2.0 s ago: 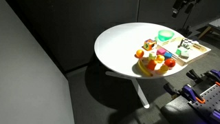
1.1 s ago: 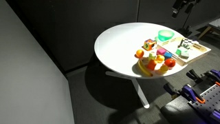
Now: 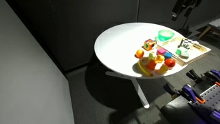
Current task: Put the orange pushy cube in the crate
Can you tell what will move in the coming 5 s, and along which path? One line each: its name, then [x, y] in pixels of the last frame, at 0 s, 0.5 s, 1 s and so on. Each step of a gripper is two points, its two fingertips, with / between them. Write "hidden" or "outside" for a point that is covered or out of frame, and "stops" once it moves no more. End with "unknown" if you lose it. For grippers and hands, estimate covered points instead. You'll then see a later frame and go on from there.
gripper: [186, 16]/[174, 21] [185, 26]/[174, 30] [186, 33]/[175, 36] [188, 35]/[177, 37] [191, 27]/[179, 31] [187, 29]/[178, 33] [187, 29]/[179, 33] [185, 24]/[177, 28] [181, 22]/[173, 25] [177, 24]/[169, 27] [177, 27]/[169, 29]

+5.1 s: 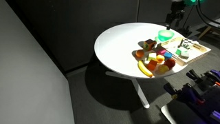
gripper: [177, 27]/[169, 29] [176, 27]/[168, 29] [176, 27]/[168, 29] [174, 29]/[166, 32] [168, 31]/[161, 34] [165, 34]/[158, 37] [161, 34]/[154, 37] [158, 34]/[150, 37] [155, 34]/[148, 37] [156, 36]/[149, 39] [154, 34]/[147, 38]

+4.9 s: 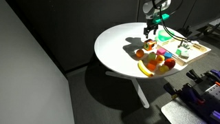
orange plush number cube: [150, 45] [150, 45] [150, 45] [150, 45] [150, 45] [150, 45] [150, 45] [150, 45] [150, 42] [152, 38] [157, 36]
gripper: [154, 34]/[148, 38] [153, 35]/[146, 39] [152, 37]/[146, 40] [153, 38]/[147, 42] [154, 40]/[147, 44] [154, 42]/[148, 45] [153, 43]/[150, 45] [154, 42]/[151, 44] [154, 40]/[152, 41] [155, 35]/[153, 36] [161, 34]/[158, 35]

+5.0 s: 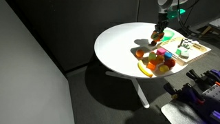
orange plush number cube: [157, 36] [162, 36] [167, 36] [171, 39] [174, 42] [174, 44] [174, 45] [172, 46] stops
gripper: [161, 34]/[158, 35] [168, 33]/[165, 34] [172, 34]/[169, 35] [177, 36]/[174, 37] [178, 40]/[175, 40] [179, 42]/[176, 43] [181, 41]/[176, 42] [183, 39]/[174, 41] [183, 39]/[173, 41] [181, 33]/[172, 36] [177, 31]/[169, 34]

